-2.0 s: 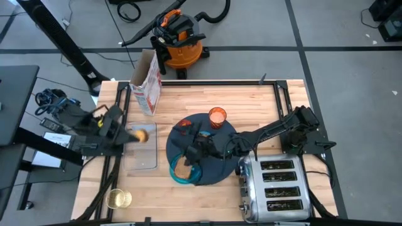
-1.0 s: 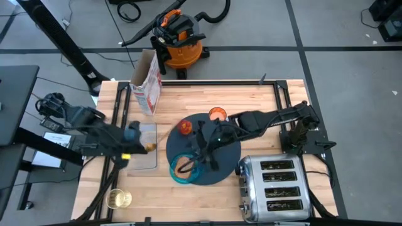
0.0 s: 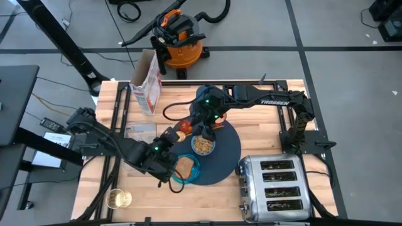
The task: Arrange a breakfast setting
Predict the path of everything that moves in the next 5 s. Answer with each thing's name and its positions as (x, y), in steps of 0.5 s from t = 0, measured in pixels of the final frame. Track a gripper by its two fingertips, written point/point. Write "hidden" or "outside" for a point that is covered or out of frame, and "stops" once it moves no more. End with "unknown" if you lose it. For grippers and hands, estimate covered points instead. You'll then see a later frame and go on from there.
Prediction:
gold spoon: (199, 132) (201, 131) (201, 129) (209, 122) (216, 124) (221, 133) (225, 143) (227, 146) (228, 149) stops
robot's left gripper: (174, 134)/(174, 134) (176, 130)/(176, 130) (176, 130)/(176, 130) (174, 130)/(173, 132) (150, 119)/(153, 128) (146, 118)/(149, 126) stops
robot's right gripper: (192, 137)/(191, 128) (192, 136)/(192, 129) (192, 135)/(192, 133) (194, 130)/(194, 129) (220, 137)/(221, 137) (226, 147)/(227, 147) (226, 148)/(226, 148) (224, 149)/(225, 149) (226, 147)/(227, 147) (229, 152)/(230, 152) (227, 148)/(229, 148)

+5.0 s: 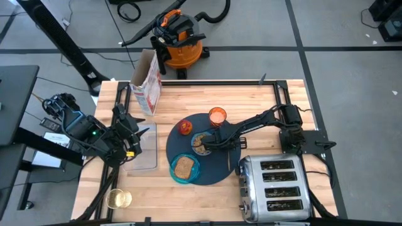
robot's left gripper: (146, 120)/(149, 128) (146, 120)/(149, 128) (146, 120)/(150, 128) (158, 121)/(160, 127) (176, 120)/(176, 121) (186, 112)/(186, 114) (184, 112)/(185, 113) (176, 114)/(176, 116) (157, 103)/(157, 105) (149, 109)/(149, 110) (155, 124)/(155, 126)
robot's right gripper: (227, 148)/(229, 148) (227, 147)/(229, 147) (227, 146)/(230, 146) (212, 136)/(213, 135) (221, 132)/(221, 132) (244, 120)/(243, 118) (246, 115)/(246, 113) (266, 115)/(265, 114) (278, 120)/(278, 118) (277, 119)/(277, 118) (254, 131)/(254, 130)

